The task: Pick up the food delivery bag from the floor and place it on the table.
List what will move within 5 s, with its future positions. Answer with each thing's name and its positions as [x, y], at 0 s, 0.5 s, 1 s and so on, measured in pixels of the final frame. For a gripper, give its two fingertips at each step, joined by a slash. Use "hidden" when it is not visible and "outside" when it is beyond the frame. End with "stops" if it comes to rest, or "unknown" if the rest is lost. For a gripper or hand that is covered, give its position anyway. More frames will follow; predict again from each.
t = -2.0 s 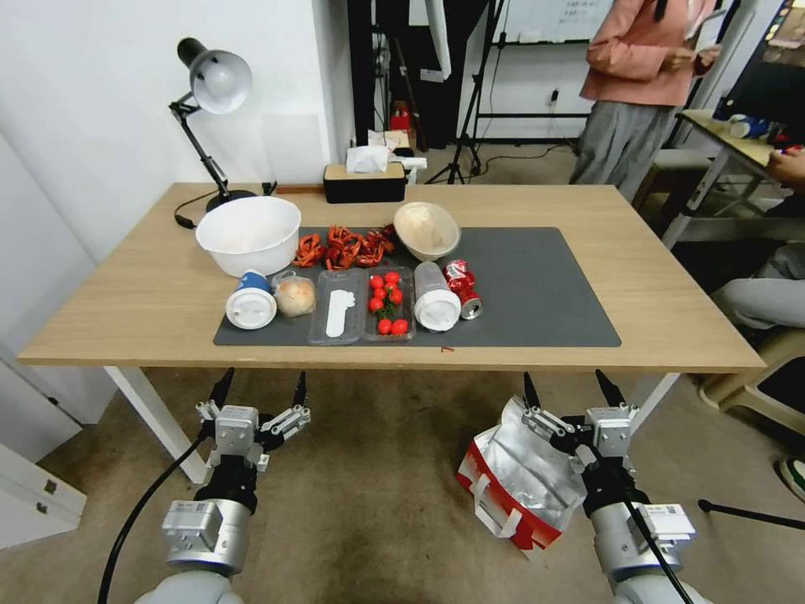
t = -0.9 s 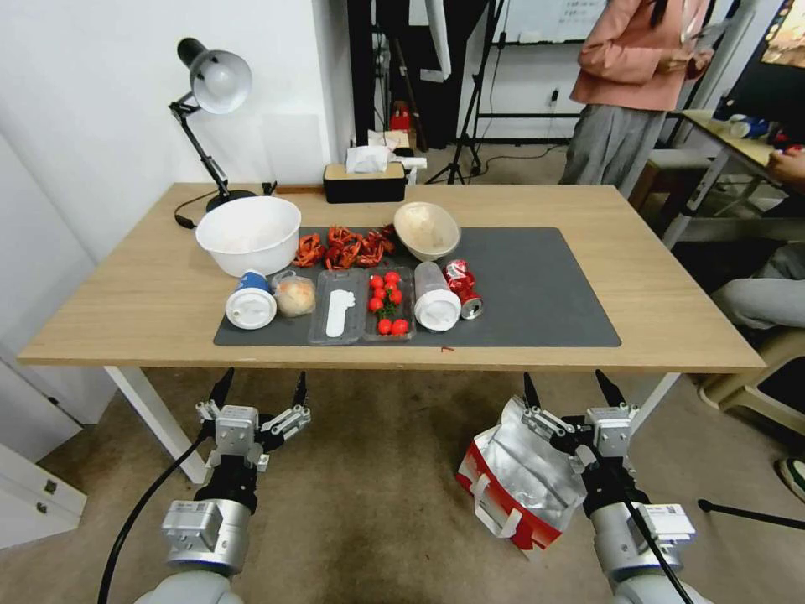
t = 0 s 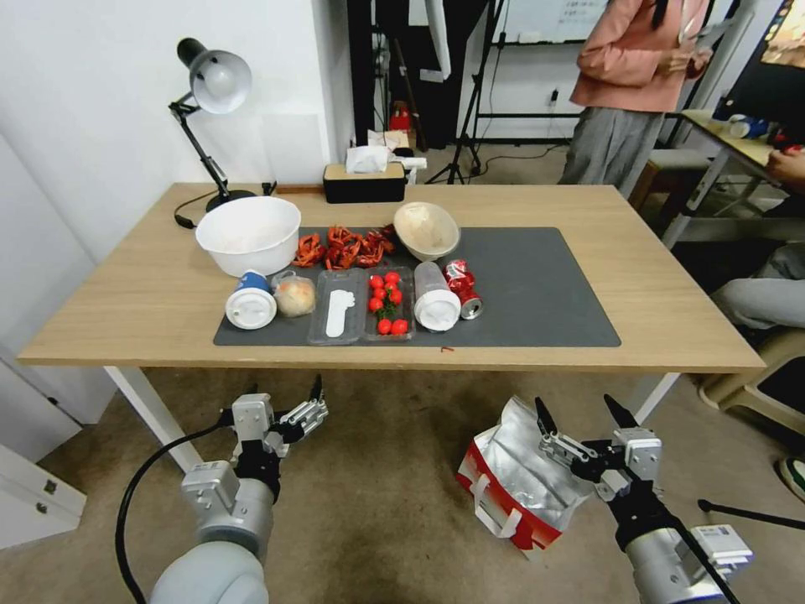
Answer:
red and white delivery bag: [522, 478] [522, 478] [522, 478] [525, 473] [527, 469] [528, 466] [531, 462] [533, 459] [535, 456] [537, 453] [541, 450]
robot's left gripper: [260, 385]/[320, 376] [252, 379]/[313, 369] [236, 372]/[297, 359] [234, 371]/[295, 358] [232, 371]/[293, 358] stops

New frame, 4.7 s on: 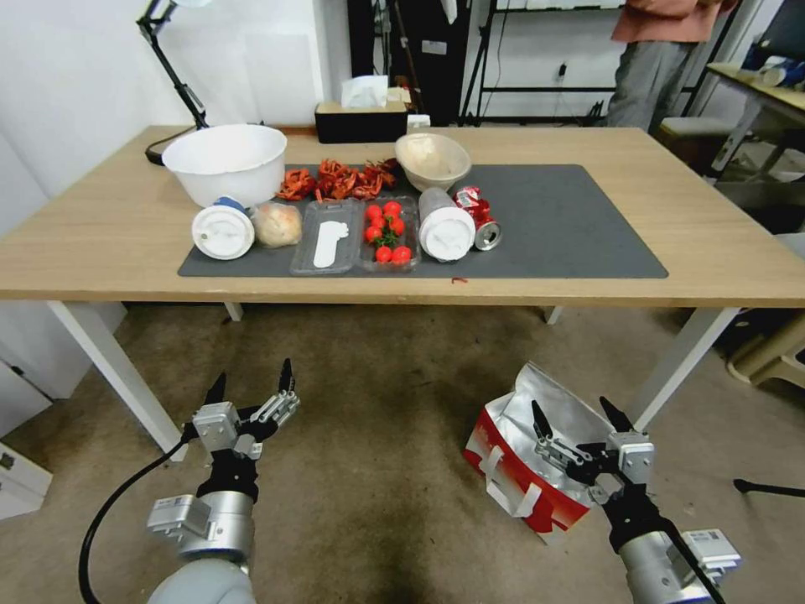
red and white delivery bag: [538, 452] [542, 448] [546, 445] [550, 442] [552, 438] [556, 434] [559, 430] [562, 426] [564, 422] [567, 418] [569, 414]

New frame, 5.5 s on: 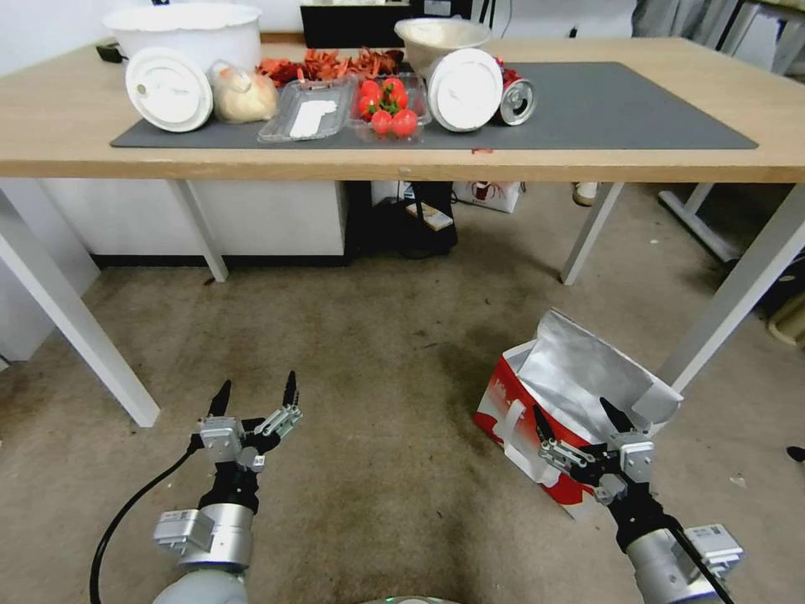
red and white delivery bag: [569, 414] [569, 414] [569, 414] [569, 414] [569, 414] [569, 414] [568, 414] [567, 415] [569, 414] [571, 413] [570, 434]
robot's right gripper: [601, 399]/[536, 407] [627, 355]/[577, 382] [648, 330]/[611, 361] [626, 344]/[593, 372] [621, 352]/[590, 380] [618, 354]/[588, 379] [608, 355]/[584, 375] [602, 362]/[593, 369] [600, 366]/[600, 366] [591, 351]/[591, 351] [580, 365]/[580, 365]

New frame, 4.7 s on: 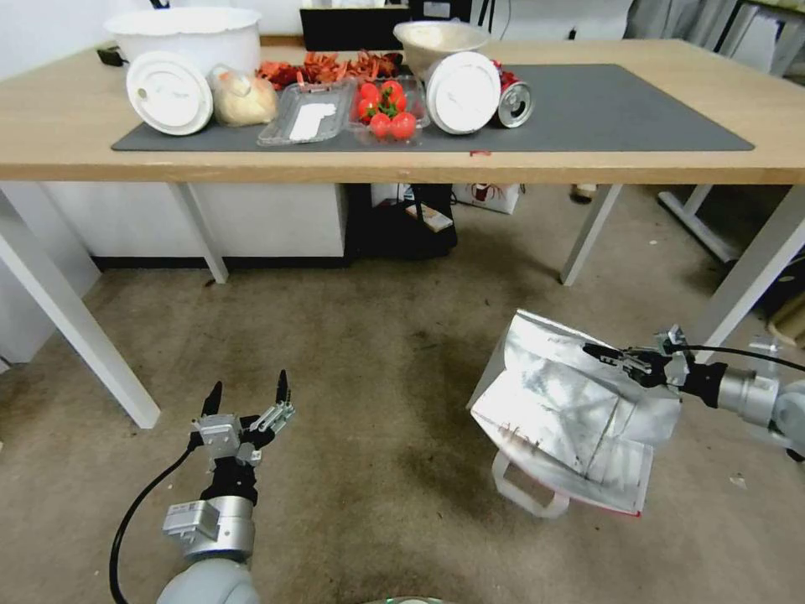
red and white delivery bag: [572, 413] [569, 448] [574, 466] [568, 464] [564, 468] [561, 476] [558, 484] stops
robot's left gripper: [223, 382]/[285, 371] [220, 379]/[282, 367] [219, 377]/[280, 365] [219, 375]/[280, 363] stops
robot's right gripper: [586, 350]/[586, 350] [575, 370]/[575, 370] [573, 373]/[573, 373] [569, 368]/[570, 368] [567, 373]/[567, 373] [561, 384]/[561, 384] stops

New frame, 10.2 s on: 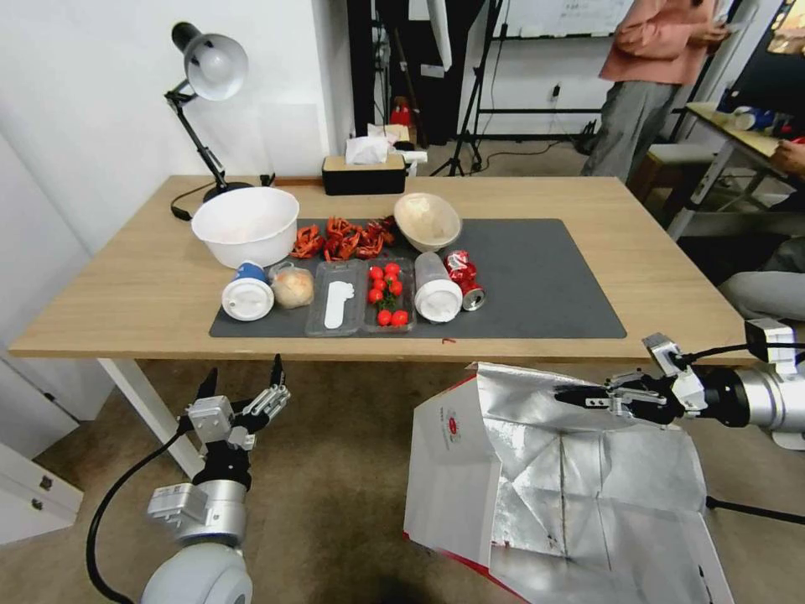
red and white delivery bag: [562, 496] [562, 495] [561, 496] [561, 498] [560, 484] [547, 390] [541, 259] [563, 171] [591, 168] [599, 198] [599, 221]
robot's left gripper: [219, 368]/[280, 355] [217, 368]/[278, 354] [215, 368]/[276, 354] [213, 368]/[274, 353] [211, 367]/[272, 352] [208, 365]/[270, 351] [207, 366]/[269, 351] [206, 368]/[268, 354] stops
robot's right gripper: [560, 398]/[560, 398] [560, 398]/[560, 398] [560, 397]/[560, 398] [560, 399]/[560, 399] [563, 389]/[563, 389] [576, 298]/[576, 298] [602, 170]/[602, 170] [658, 92]/[658, 92] [687, 121]/[687, 120] [683, 169]/[683, 168] [670, 177]/[670, 177]

